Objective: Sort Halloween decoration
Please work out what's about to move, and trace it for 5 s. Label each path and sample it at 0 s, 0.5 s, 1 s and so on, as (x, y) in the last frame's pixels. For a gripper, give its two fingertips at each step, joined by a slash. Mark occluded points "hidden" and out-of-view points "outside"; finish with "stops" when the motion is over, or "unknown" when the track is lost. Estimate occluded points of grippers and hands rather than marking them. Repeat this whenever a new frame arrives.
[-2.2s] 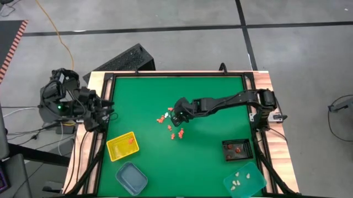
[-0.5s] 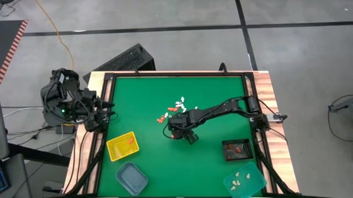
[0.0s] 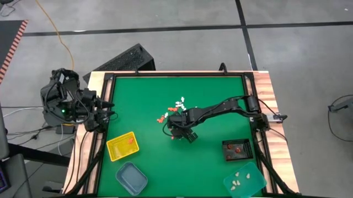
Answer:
orange pumpkin decoration: hidden hidden hidden hidden (141, 126) (129, 137) (126, 142) (128, 143) (129, 147) (130, 150) (130, 150)
robot's right gripper: (182, 133)/(178, 128) (184, 134)/(181, 129) (182, 132)/(182, 131) (174, 124)/(174, 124) (142, 124)/(142, 123) (127, 133)/(127, 133) (126, 143)/(126, 142) (128, 144)/(127, 141) (135, 130)/(134, 126) (159, 118)/(160, 113) (157, 122)/(157, 118)

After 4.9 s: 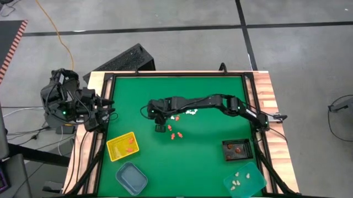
orange pumpkin decoration: hidden hidden hidden hidden (129, 134) (124, 143) (126, 144) (133, 146) stops
robot's right gripper: (156, 121)/(156, 117) (159, 123)/(160, 119) (160, 122)/(160, 122) (147, 118)/(147, 118) (129, 136)/(128, 136) (125, 144)/(125, 144) (125, 144)/(125, 143) (126, 145)/(124, 141) (137, 130)/(137, 127) (166, 101)/(166, 98) (174, 110)/(174, 107)

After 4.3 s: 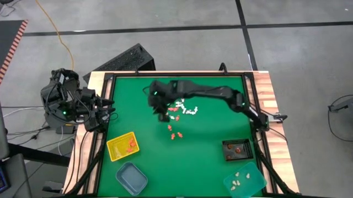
orange pumpkin decoration: (170, 109) hidden hidden hidden hidden (170, 109) (170, 109) (170, 109) (169, 108) (148, 102) (138, 117)
robot's right gripper: (154, 112)/(154, 109) (174, 103)/(174, 100) (165, 111)/(165, 107) (166, 111)/(166, 107) (167, 109)/(168, 106) (169, 108)/(169, 105) (169, 111)/(170, 108) (171, 108)/(172, 106) (168, 108)/(168, 108) (148, 102)/(148, 102) (138, 117)/(138, 117)

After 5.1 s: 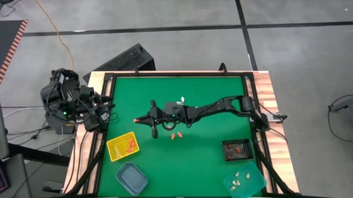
orange pumpkin decoration: (136, 120) (127, 131) (119, 141) (121, 141) (126, 142) hidden hidden hidden (132, 142) stops
robot's right gripper: (136, 121)/(136, 120) (120, 137)/(120, 137) (119, 141)/(119, 140) (121, 142)/(121, 140) (126, 143)/(125, 142) (126, 144)/(125, 141) (125, 133)/(125, 129) (176, 103)/(175, 99) (195, 109)/(195, 106) (179, 125)/(180, 122) (177, 130)/(180, 127)

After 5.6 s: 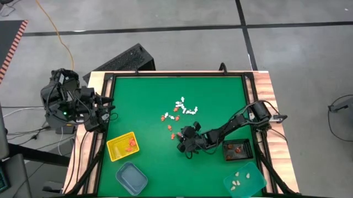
orange pumpkin decoration: (180, 135) (180, 135) (180, 135) (180, 134) (176, 132) (162, 129) (142, 131) (130, 138) (126, 141) (123, 143) (123, 143)
robot's right gripper: (176, 135)/(181, 129) (178, 139)/(183, 135) (180, 140)/(184, 136) (180, 138)/(182, 137) (176, 132)/(176, 131) (160, 131)/(160, 130) (141, 131)/(141, 130) (126, 139)/(126, 139) (128, 142)/(127, 138) (131, 132)/(132, 127) (173, 111)/(172, 107)

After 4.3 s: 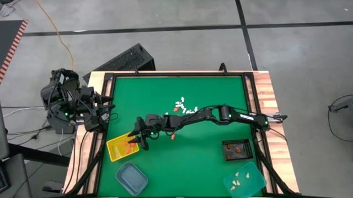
orange pumpkin decoration: (175, 109) hidden hidden hidden hidden hidden hidden hidden (123, 129) (121, 138) (124, 143)
robot's right gripper: (128, 142)/(128, 136) (157, 118)/(156, 114) (175, 110)/(174, 106) (176, 113)/(174, 110) (176, 112)/(175, 109) (175, 110)/(175, 110) (165, 108)/(165, 108) (138, 120)/(138, 120) (122, 127)/(122, 127) (121, 141)/(121, 141) (124, 144)/(124, 144)

